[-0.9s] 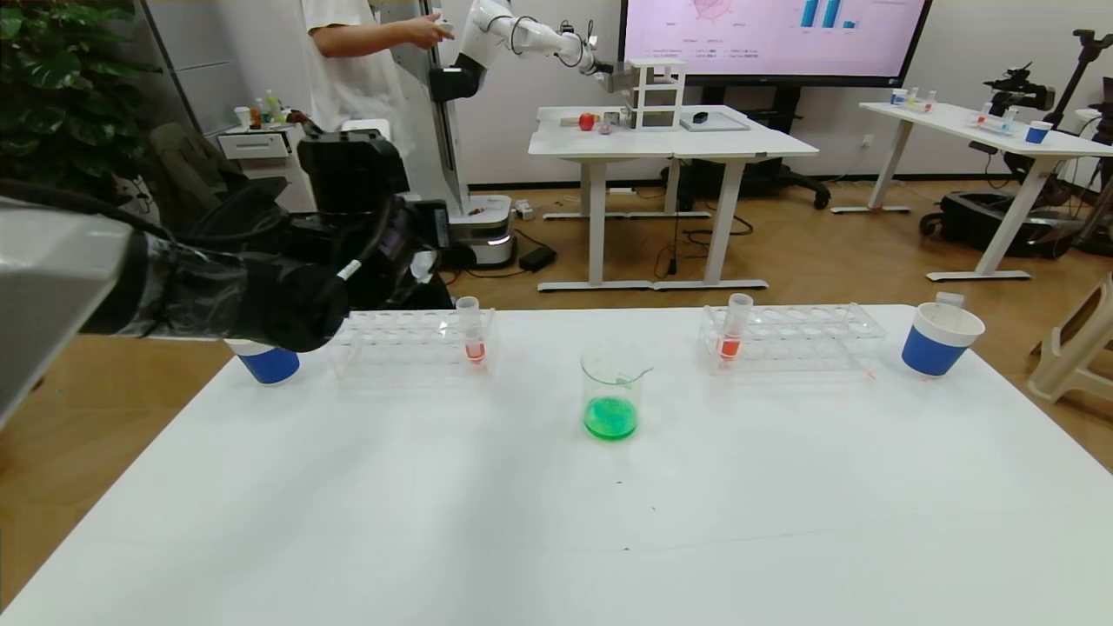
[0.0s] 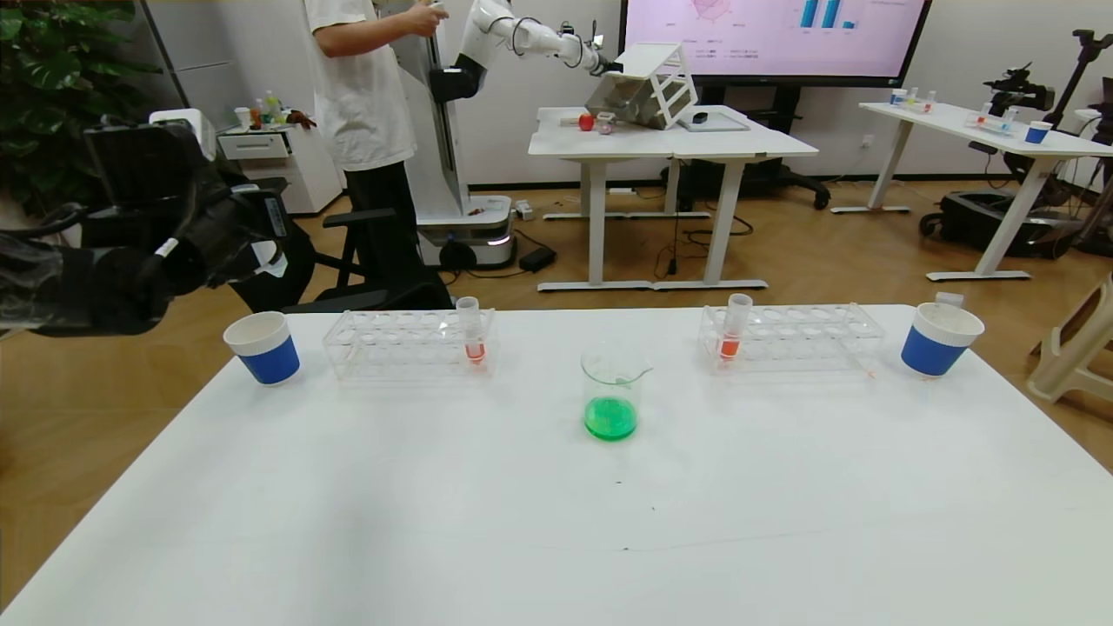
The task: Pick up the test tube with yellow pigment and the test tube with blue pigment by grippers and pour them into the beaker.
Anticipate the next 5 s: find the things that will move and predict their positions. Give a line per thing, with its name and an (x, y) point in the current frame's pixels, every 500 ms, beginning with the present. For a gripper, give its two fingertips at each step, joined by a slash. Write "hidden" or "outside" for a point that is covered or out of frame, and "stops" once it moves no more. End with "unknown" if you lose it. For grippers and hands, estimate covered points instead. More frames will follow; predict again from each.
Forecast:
empty clear test tube: (268, 254) (260, 264) (250, 287) (248, 308) (257, 325) (270, 335) stops
left black gripper: (245, 202)/(275, 200) (238, 216)/(267, 214) (228, 242)/(257, 240) (226, 270)/(256, 269) (235, 289)/(262, 287) (246, 291)/(279, 289) (247, 256)/(323, 256) (276, 210)/(367, 207) (153, 163)/(277, 163) (21, 153)/(177, 163) outside

